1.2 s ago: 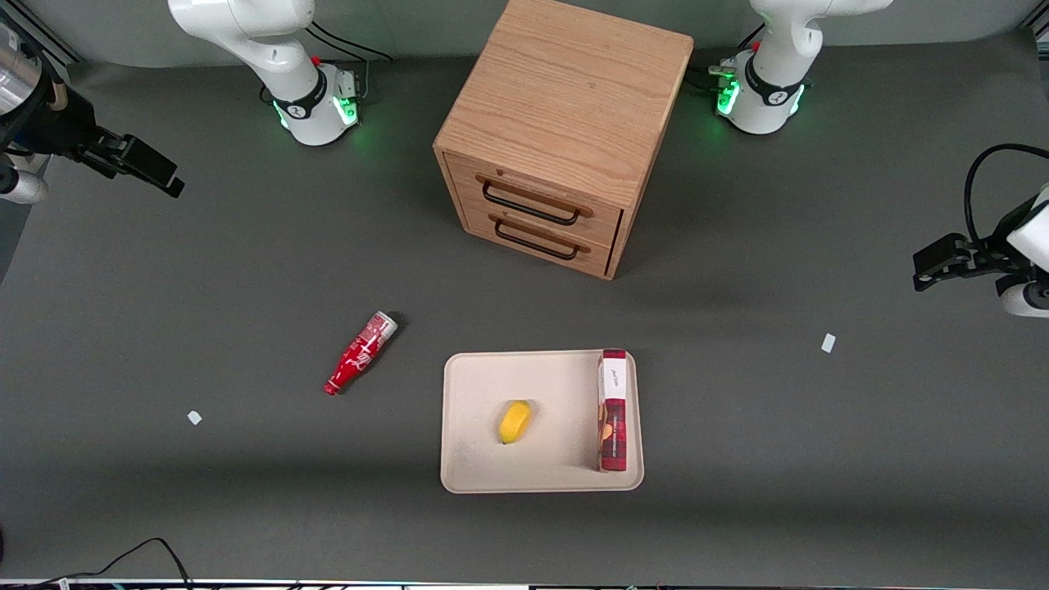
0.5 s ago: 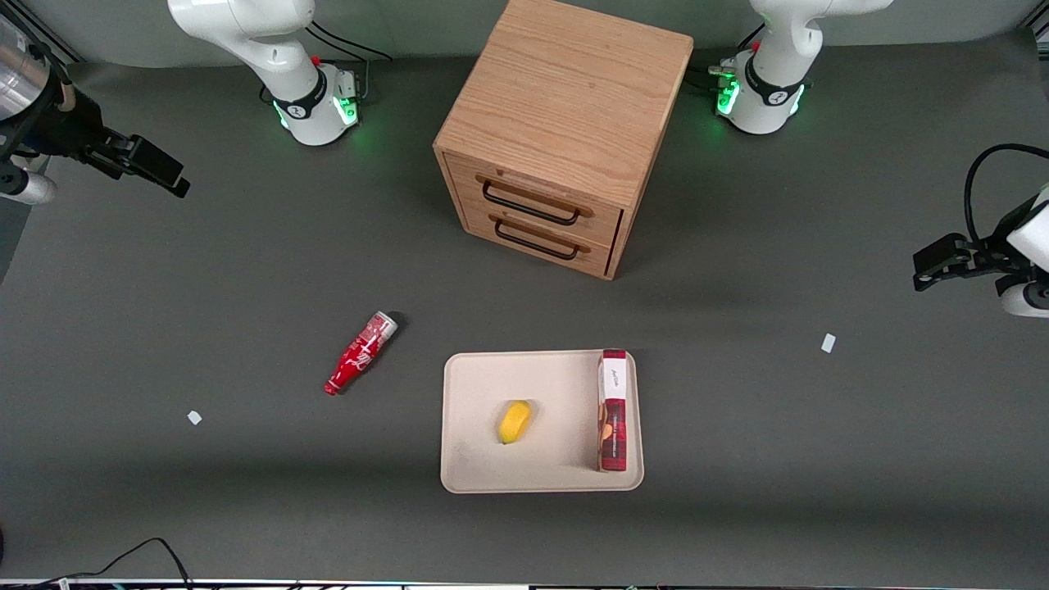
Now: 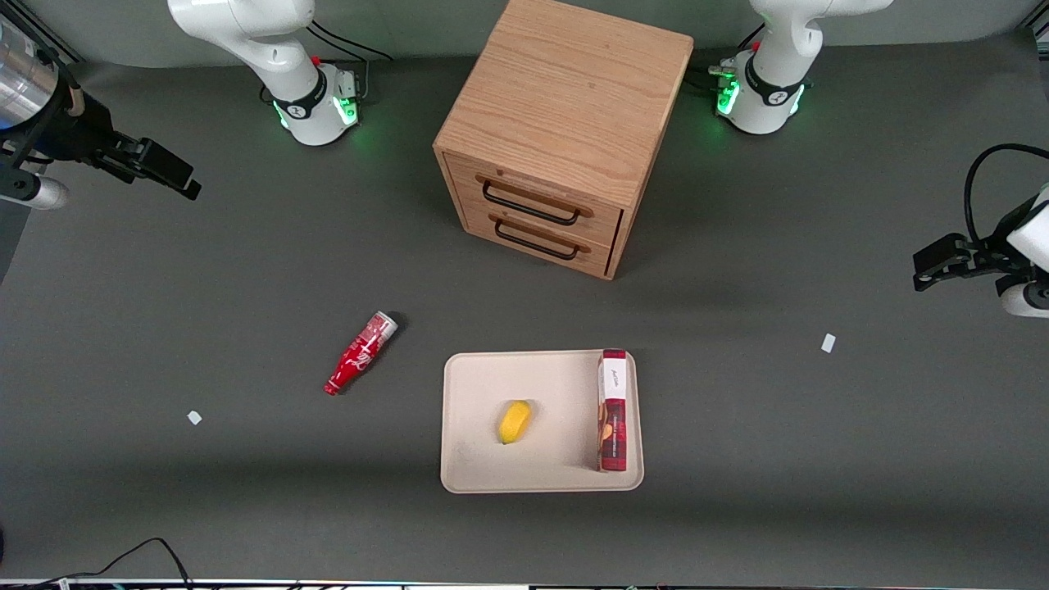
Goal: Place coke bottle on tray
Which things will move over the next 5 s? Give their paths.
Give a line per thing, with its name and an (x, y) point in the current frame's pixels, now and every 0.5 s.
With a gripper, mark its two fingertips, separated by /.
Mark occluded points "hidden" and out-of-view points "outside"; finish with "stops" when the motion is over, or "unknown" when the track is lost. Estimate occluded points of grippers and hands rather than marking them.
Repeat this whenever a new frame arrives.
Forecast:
red coke bottle: (362, 351) (362, 351) (362, 351) (362, 351) (362, 351) (361, 352) (347, 355) (339, 359) (399, 381) (457, 411) (473, 411)
gripper: (139, 178)/(194, 193) (194, 237)/(243, 258) (259, 290)/(301, 315) (318, 328)/(351, 355) (346, 335)/(377, 360) (362, 342)/(380, 357) (352, 348)/(370, 362) (316, 347)/(340, 361) (404, 380)/(430, 389) (457, 407)/(478, 417) (466, 404)/(490, 414)

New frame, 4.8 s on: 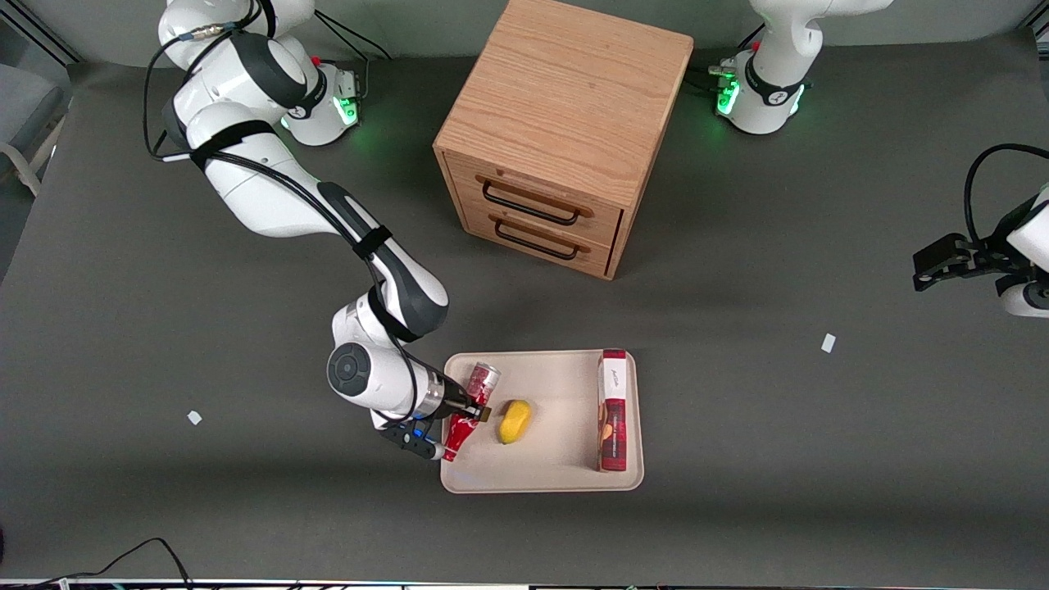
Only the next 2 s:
red coke bottle: (470, 410) (476, 412) (481, 414) (486, 417) (490, 418)
gripper: (469, 404)/(490, 414) (454, 403)/(491, 418) (450, 407)/(488, 422) (362, 362)/(411, 379) (195, 253)/(256, 270)

